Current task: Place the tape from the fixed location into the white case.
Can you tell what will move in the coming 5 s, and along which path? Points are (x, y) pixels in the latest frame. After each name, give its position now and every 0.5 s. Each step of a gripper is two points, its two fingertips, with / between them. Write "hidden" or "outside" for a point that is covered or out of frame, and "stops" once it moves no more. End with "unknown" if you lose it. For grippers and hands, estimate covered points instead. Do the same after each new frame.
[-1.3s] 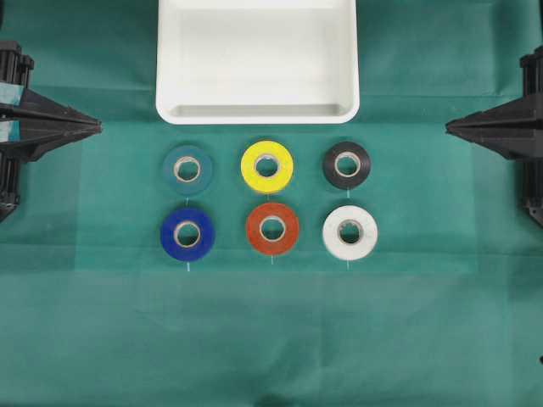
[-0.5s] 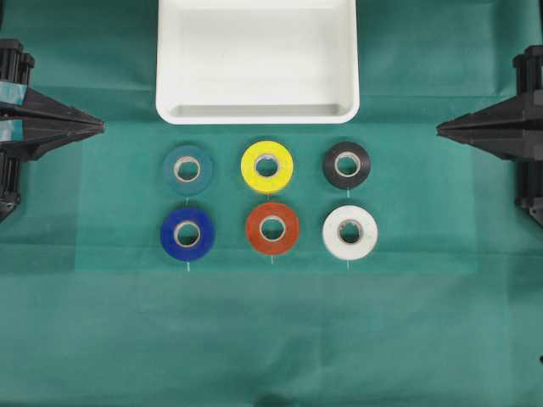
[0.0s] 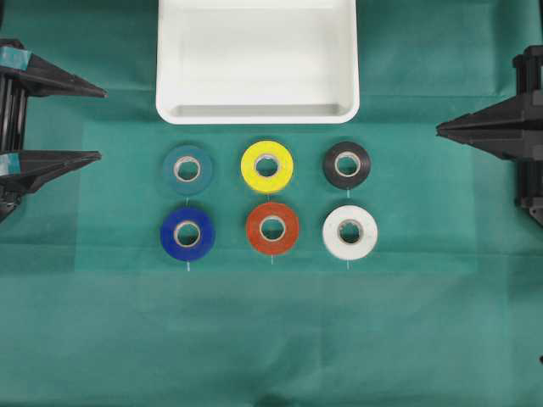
left gripper: (107, 94)/(101, 156) (108, 114)/(98, 176) (109, 133)/(95, 196) (109, 153)/(93, 217) (178, 156)/(165, 221) (259, 167)/(248, 233) (299, 176)/(288, 241) (299, 186)/(288, 250) (290, 187)/(277, 252) (287, 184)/(273, 249) (286, 187)/(273, 250)

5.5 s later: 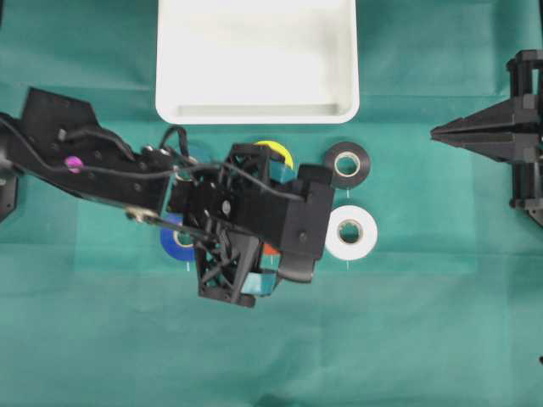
left gripper: (284, 197)/(271, 255) (279, 206)/(267, 261) (276, 211)/(266, 261) (275, 212)/(265, 260) (275, 212)/(265, 259) (274, 215)/(266, 254) (272, 222)/(267, 245) (271, 221)/(267, 241) (270, 219)/(266, 240) (269, 217)/(265, 238) (267, 215)/(262, 237)
right gripper: (431, 131)/(431, 138) (429, 133)/(429, 139) (426, 134)/(426, 140) (424, 134)/(424, 141) stops

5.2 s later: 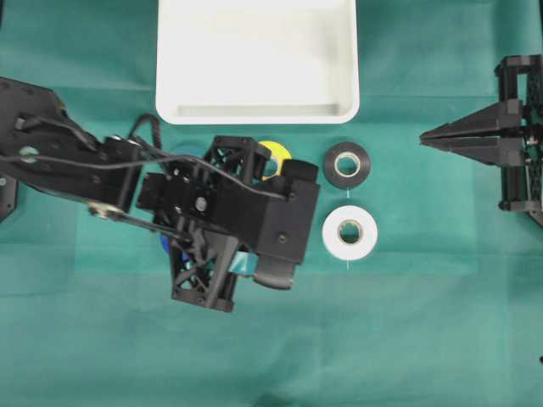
red tape roll: hidden (277, 220) (277, 220) (277, 220) (280, 196) (278, 107) (273, 88) (268, 70) (258, 64) (244, 66) (236, 65)
left gripper: (265, 215)/(260, 237) (261, 211)/(255, 235) (260, 211)/(255, 235) (260, 211)/(255, 235) (266, 187)/(261, 211) (272, 98)/(270, 122) (268, 80)/(267, 103) (264, 62)/(264, 85) (256, 57)/(256, 78) (246, 60)/(246, 80) (241, 58)/(243, 77)

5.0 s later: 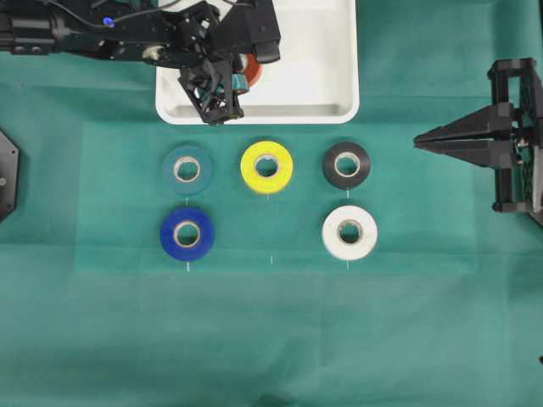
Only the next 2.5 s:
left gripper: (241, 58)/(243, 77) (242, 56)/(244, 76) (240, 41)/(245, 88) (240, 39)/(244, 89) (240, 26)/(242, 80) (240, 17)/(242, 74)

